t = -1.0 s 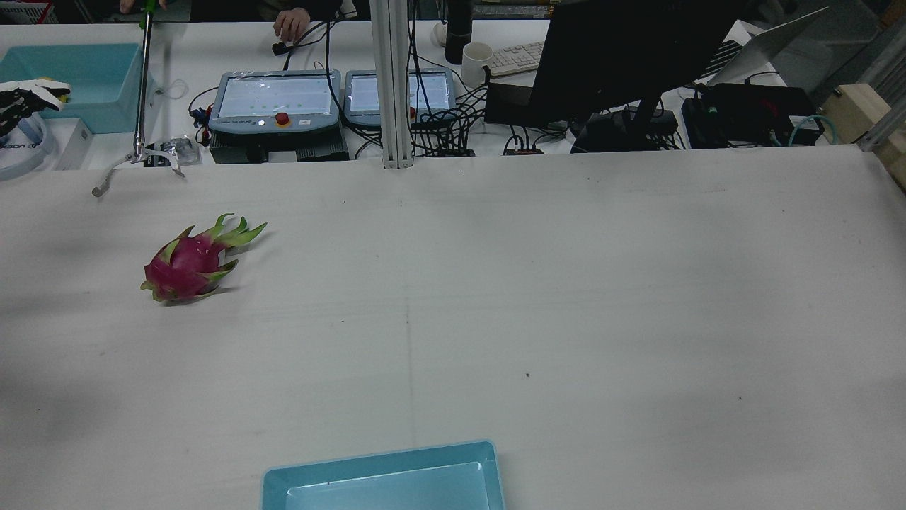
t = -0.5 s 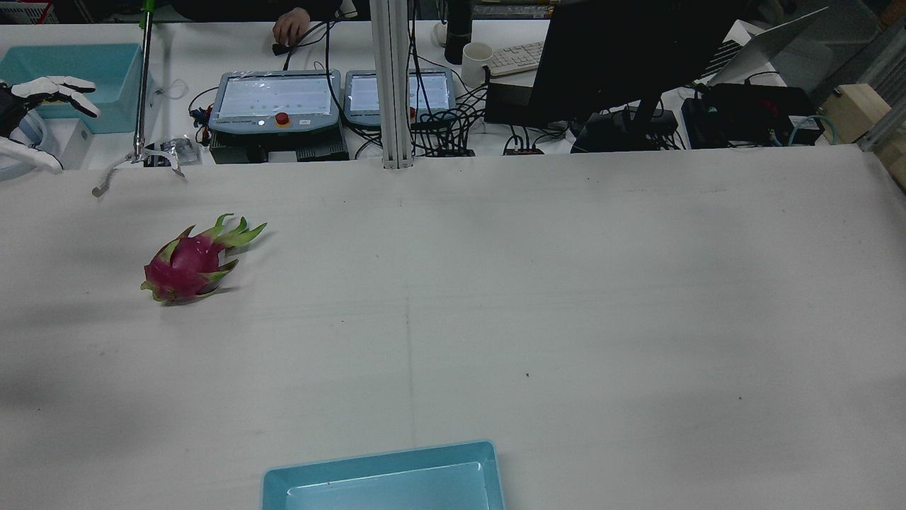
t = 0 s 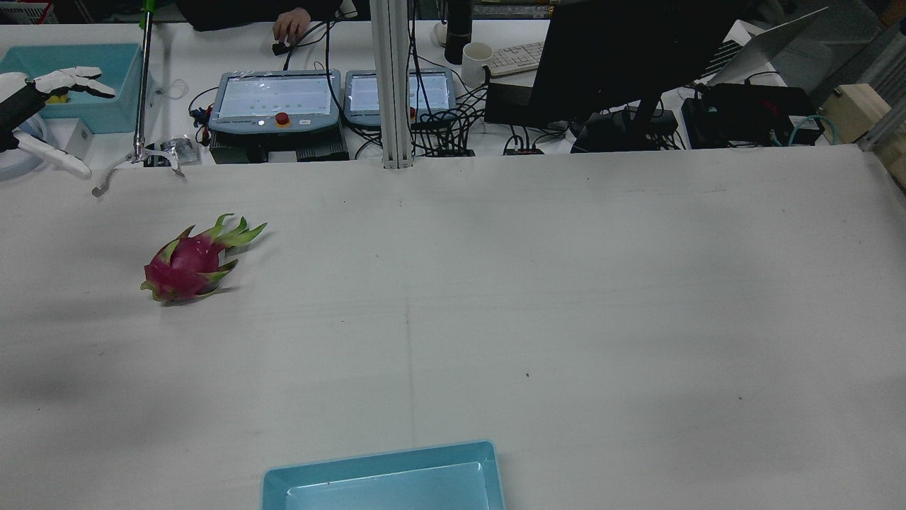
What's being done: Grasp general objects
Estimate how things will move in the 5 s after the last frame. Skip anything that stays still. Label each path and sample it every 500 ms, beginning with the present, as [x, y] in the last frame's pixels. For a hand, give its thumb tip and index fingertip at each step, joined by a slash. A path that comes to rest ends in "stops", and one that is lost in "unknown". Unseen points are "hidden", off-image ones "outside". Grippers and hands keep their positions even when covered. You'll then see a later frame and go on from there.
pink dragon fruit: [194, 264] [194, 264] [194, 264] [194, 264] [196, 265] [198, 267] [199, 267] [198, 264] [211, 258] [239, 266] [273, 305]
white five-fingered robot hand: [89, 176]/[115, 95] [142, 244]/[174, 159] [166, 277]/[181, 198] [186, 302]/[185, 230] [189, 303]/[179, 241] [192, 304]/[172, 251] [193, 303]/[165, 257] [193, 298]/[159, 258] [206, 290]/[171, 247] [228, 298]/[200, 250] [255, 339]/[243, 283]

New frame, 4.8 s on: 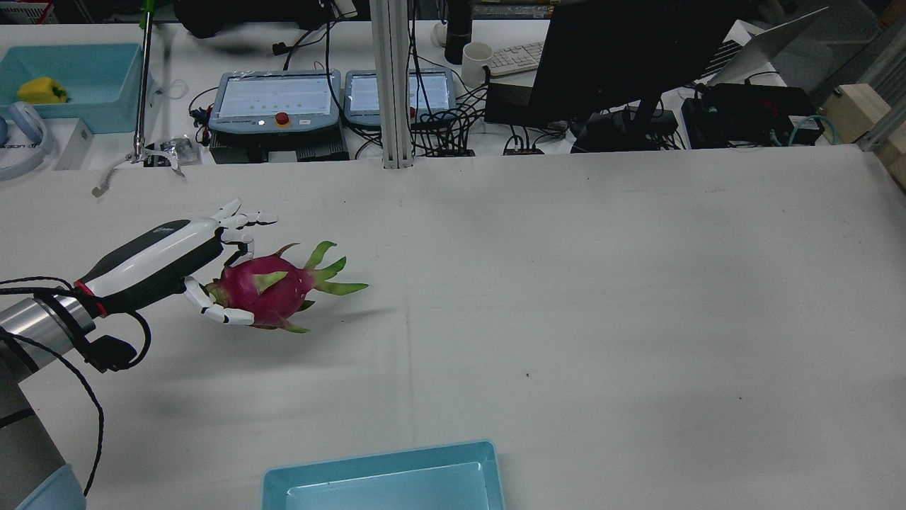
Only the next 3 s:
pink dragon fruit: [273, 288] [273, 345] [272, 403] [272, 436] hidden [436, 507] [436, 507]
white five-fingered robot hand: [253, 319]/[236, 264] [257, 384]/[258, 325] [261, 450]/[279, 387] [286, 496]/[320, 454] [350, 509]/[393, 509] [374, 509]/[421, 509] [201, 228]/[291, 203]

